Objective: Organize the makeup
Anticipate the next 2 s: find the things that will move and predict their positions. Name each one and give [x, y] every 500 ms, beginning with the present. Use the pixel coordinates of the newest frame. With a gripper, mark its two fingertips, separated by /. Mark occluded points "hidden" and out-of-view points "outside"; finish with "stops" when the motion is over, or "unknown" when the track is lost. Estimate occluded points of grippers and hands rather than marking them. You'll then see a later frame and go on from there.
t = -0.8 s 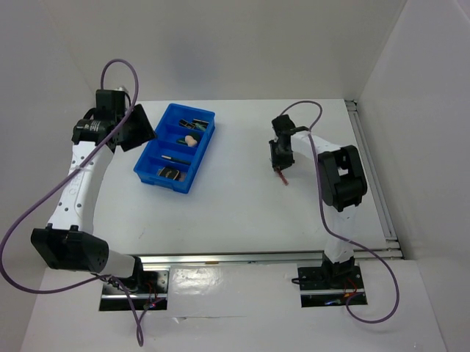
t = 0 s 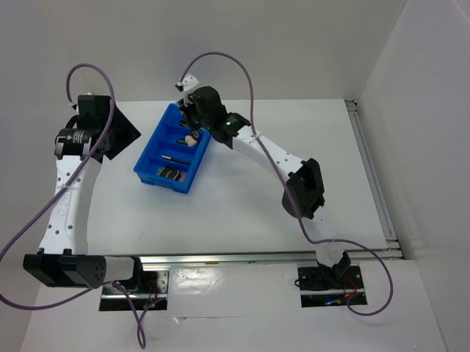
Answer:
robot's left gripper: [122, 147]/[137, 134] [113, 153]/[127, 138] [111, 153]/[125, 138] [111, 149]/[126, 136] [131, 156]/[147, 147]
robot's right gripper: [185, 118]/[187, 117] [169, 142]/[171, 140] [161, 157]/[174, 142] [210, 132]/[233, 123] [301, 161]/[327, 170]

